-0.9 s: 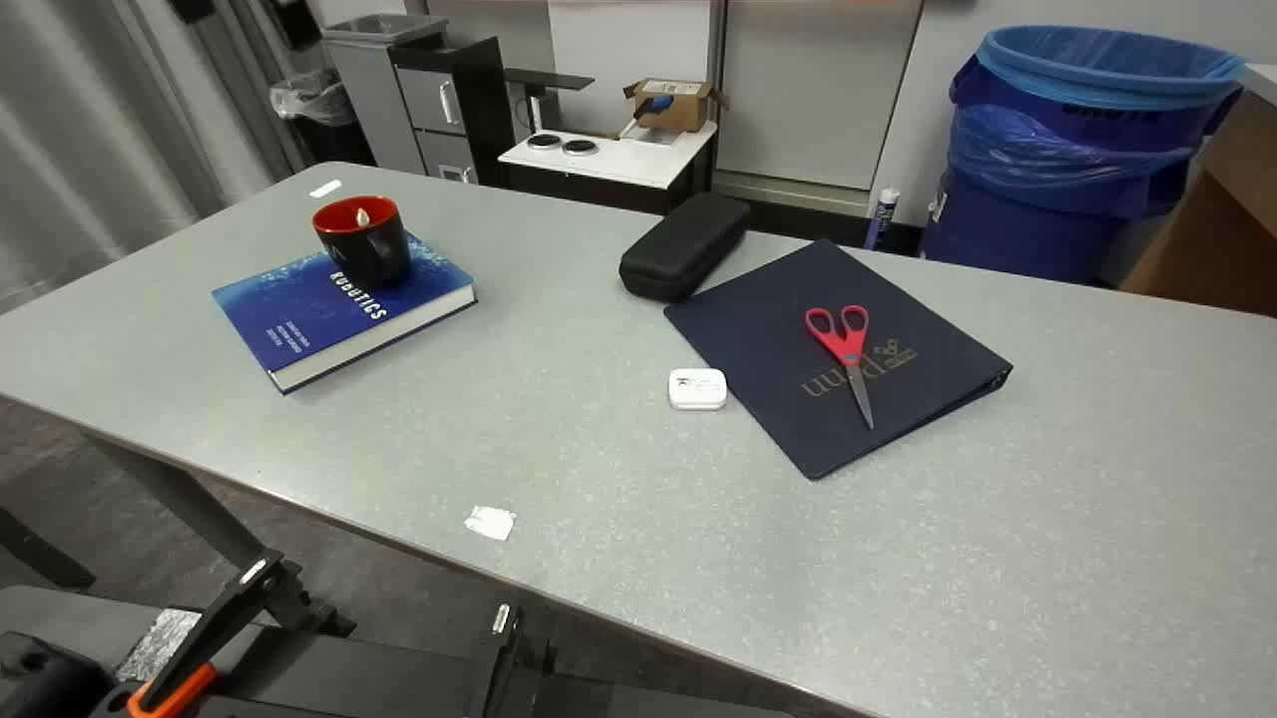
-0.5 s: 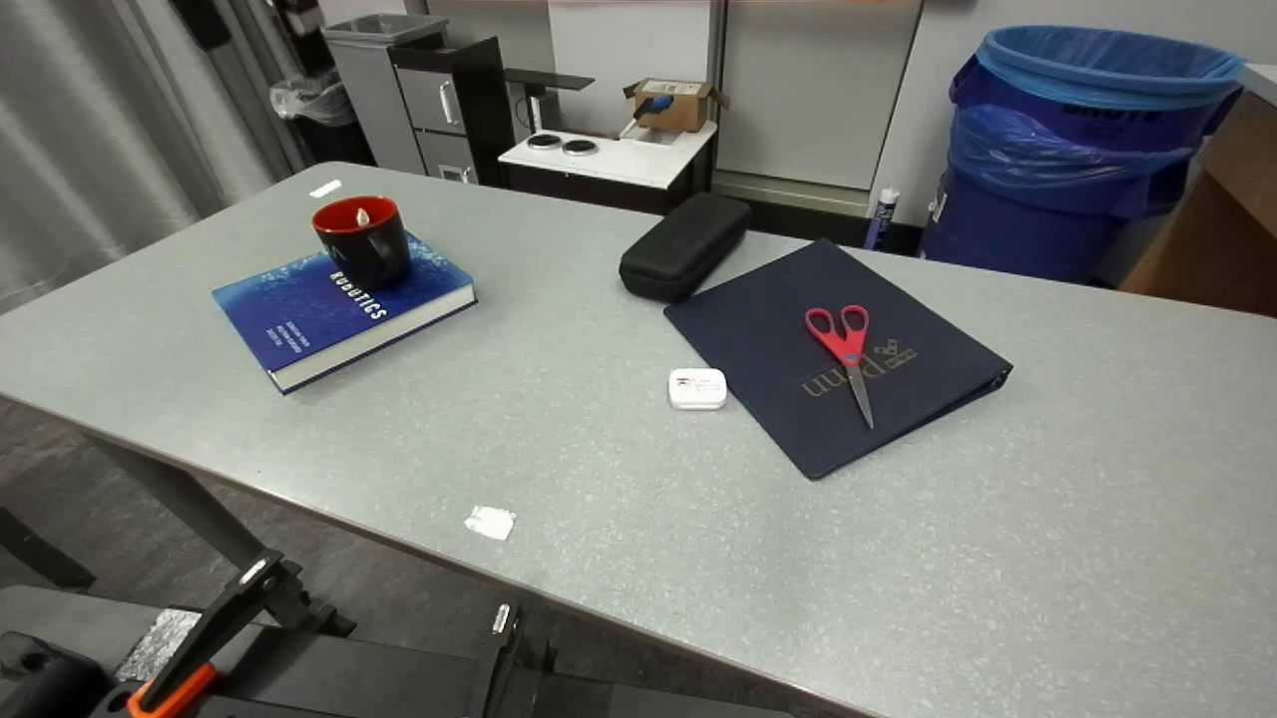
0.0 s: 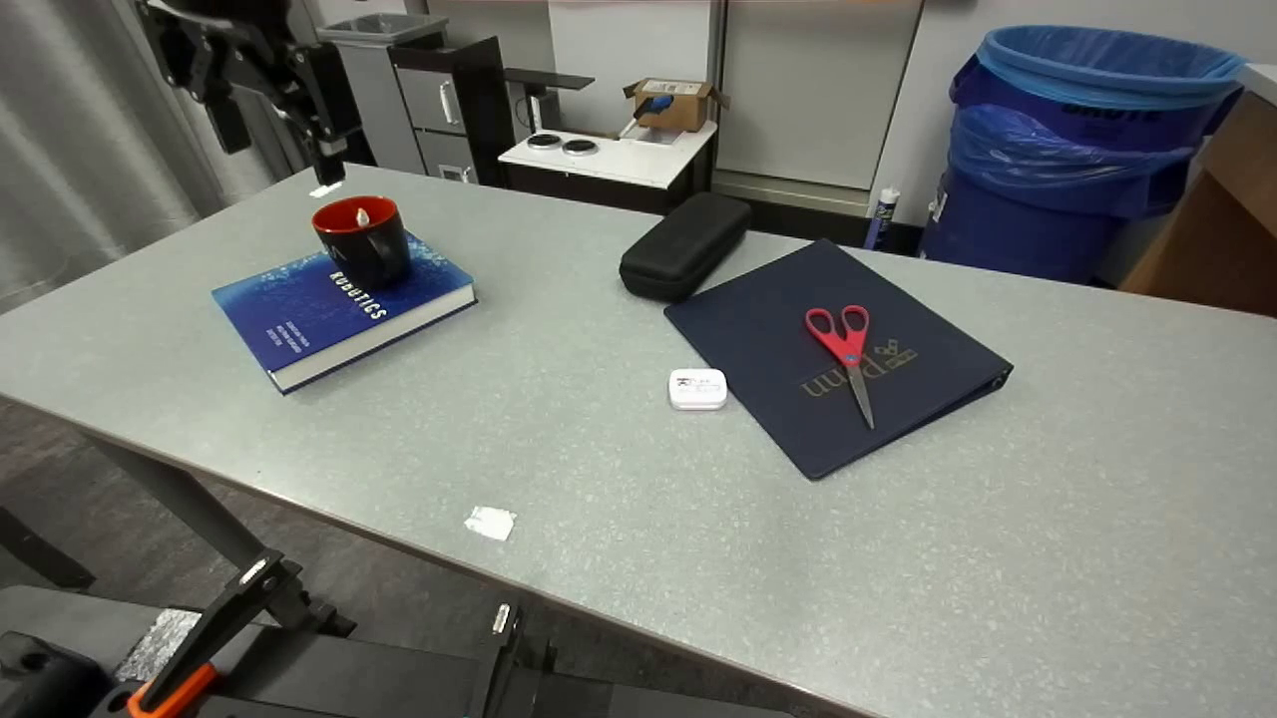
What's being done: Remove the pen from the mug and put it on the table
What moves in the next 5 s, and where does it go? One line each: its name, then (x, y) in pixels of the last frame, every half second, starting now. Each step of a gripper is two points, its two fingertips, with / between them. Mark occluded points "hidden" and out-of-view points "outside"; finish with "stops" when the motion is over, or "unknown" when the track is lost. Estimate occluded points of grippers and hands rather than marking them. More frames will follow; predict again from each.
white pen: (369, 229) (369, 229) (369, 229) (369, 229) (369, 229) (360, 228) (345, 173) (422, 202) (484, 275) (508, 336) (507, 349)
gripper: (333, 177)/(245, 149) (341, 183)/(254, 156) (392, 209)/(317, 182) (392, 216)/(321, 190) (386, 231)/(343, 214) (353, 223)/(343, 219) (324, 168)/(313, 165) (369, 172)/(359, 169) (489, 292)/(482, 288) (474, 338)/(456, 327) (480, 313)/(439, 286)

